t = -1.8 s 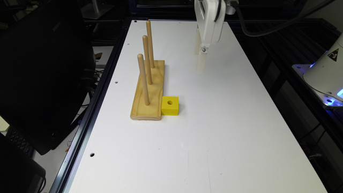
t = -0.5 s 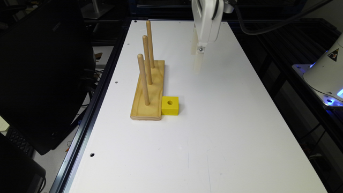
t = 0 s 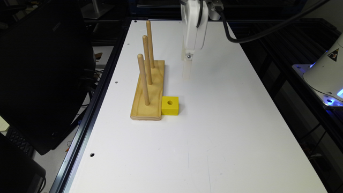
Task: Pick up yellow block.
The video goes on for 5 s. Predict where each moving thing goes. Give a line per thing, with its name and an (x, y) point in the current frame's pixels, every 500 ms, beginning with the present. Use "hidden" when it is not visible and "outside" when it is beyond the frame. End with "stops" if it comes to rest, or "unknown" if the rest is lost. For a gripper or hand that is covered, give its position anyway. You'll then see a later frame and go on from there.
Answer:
gripper: (185, 67) (180, 72) (178, 73) (170, 84) (167, 86) (167, 92) (167, 91) (166, 90) (168, 95) (168, 100) (168, 101)

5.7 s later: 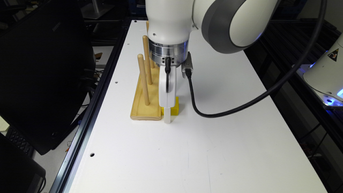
yellow block with hole: (170, 106) (170, 106) (170, 106) (170, 106) (170, 106) (170, 106) (170, 103) (170, 96) (171, 84) (170, 72) (172, 64)
gripper: (168, 105) (168, 105) (168, 105) (168, 105) (168, 105) (168, 105) (168, 103) (167, 99) (169, 88) (170, 69) (170, 67)

